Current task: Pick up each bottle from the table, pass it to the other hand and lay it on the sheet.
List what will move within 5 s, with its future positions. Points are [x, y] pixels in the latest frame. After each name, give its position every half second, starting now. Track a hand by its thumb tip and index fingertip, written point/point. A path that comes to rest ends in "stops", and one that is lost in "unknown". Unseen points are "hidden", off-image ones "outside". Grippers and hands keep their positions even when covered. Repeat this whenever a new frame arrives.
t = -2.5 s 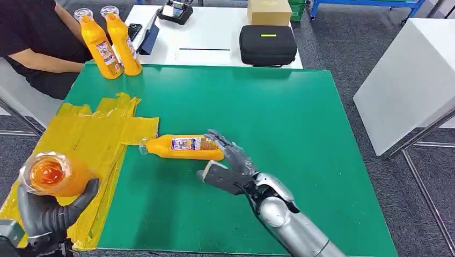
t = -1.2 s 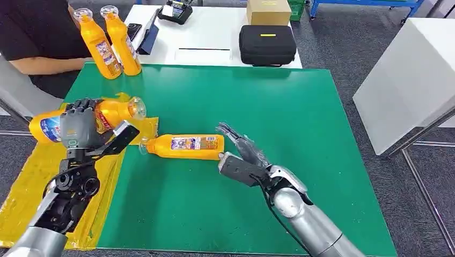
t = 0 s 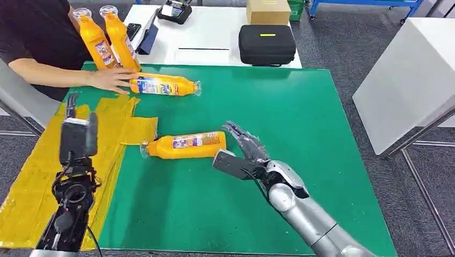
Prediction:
orange detergent bottle: [162, 85] [112, 84] [58, 74] [61, 47] [74, 44] [71, 51] [59, 94] [102, 135] [114, 136] [94, 105] [70, 61]
orange detergent bottle: [186, 146] [186, 148] [186, 148] [186, 148] [186, 148] [186, 148] [186, 148] [199, 147] [215, 146] stops
left robot hand: [93, 114]/[75, 92] [59, 125]/[59, 97] [51, 141]/[61, 102] [65, 139]/[79, 98] [69, 144]/[86, 101] [69, 151]/[89, 105] [67, 148]/[87, 97] [55, 148]/[76, 92] [46, 150]/[66, 94] [45, 149]/[65, 95] [47, 145]/[69, 95]
right robot hand: [223, 154]/[223, 126] [217, 145]/[216, 112] [200, 148]/[194, 119] [205, 150]/[205, 124] [212, 153]/[215, 129] [213, 153]/[216, 130] [207, 151]/[207, 124] [203, 150]/[203, 122] [200, 150]/[200, 122] [209, 151]/[209, 124] [226, 154]/[228, 127]
human hand: [129, 70]/[138, 76] [86, 71]/[94, 89] [47, 64]/[65, 85] [60, 60]/[76, 66] [73, 57]/[86, 66] [70, 60]/[79, 72] [55, 86]/[42, 103] [86, 114]/[79, 132] [99, 113]/[93, 131] [85, 96]/[84, 111] [67, 75]/[80, 85]

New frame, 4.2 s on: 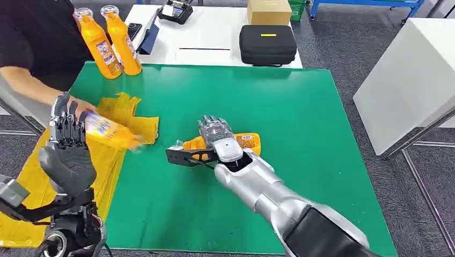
orange detergent bottle: [108, 131] [84, 88] [65, 53] [65, 53] [67, 51] [69, 48] [69, 46] [68, 44] [59, 38] [64, 41] [72, 41]
orange detergent bottle: [220, 146] [218, 146] [218, 146] [214, 149] [213, 150] [210, 149] [200, 129] [186, 116] [164, 148] [137, 170] [134, 175]
left robot hand: [43, 150]/[63, 95] [46, 147]/[67, 95] [49, 145]/[71, 95] [46, 147]/[68, 98] [43, 148]/[65, 102] [54, 150]/[75, 110] [92, 159]/[91, 121] [128, 173]/[101, 126] [143, 182]/[117, 129] [148, 188]/[126, 130] [155, 186]/[134, 129]
right robot hand: [199, 150]/[198, 122] [216, 152]/[217, 125] [232, 155]/[235, 127] [231, 158]/[234, 134] [231, 161]/[234, 139] [229, 161]/[232, 139] [219, 154]/[224, 126] [207, 154]/[214, 115] [195, 181]/[199, 138] [179, 198]/[180, 152] [175, 203]/[173, 158]
human hand: [95, 109]/[87, 126] [78, 87]/[82, 101] [63, 70]/[80, 81] [63, 70]/[80, 81] [64, 69]/[80, 79] [67, 65]/[82, 75] [68, 64]/[83, 74] [65, 62]/[81, 71] [59, 56]/[77, 64] [64, 57]/[81, 67] [69, 58]/[84, 68]

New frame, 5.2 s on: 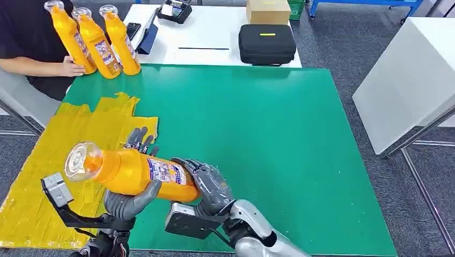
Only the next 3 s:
orange detergent bottle: [136, 175] [136, 180] [134, 182] [111, 185] [81, 185] [89, 169] [101, 147]
left robot hand: [157, 182]/[136, 129] [159, 186]/[135, 149] [158, 188]/[133, 158] [140, 187]/[110, 160] [106, 191]/[84, 162] [98, 189]/[96, 150] [116, 159]/[111, 128]
right robot hand: [175, 204]/[172, 160] [172, 205]/[167, 162] [174, 214]/[170, 165] [196, 226]/[205, 170] [251, 225]/[267, 164] [288, 222]/[294, 152] [285, 224]/[288, 151]

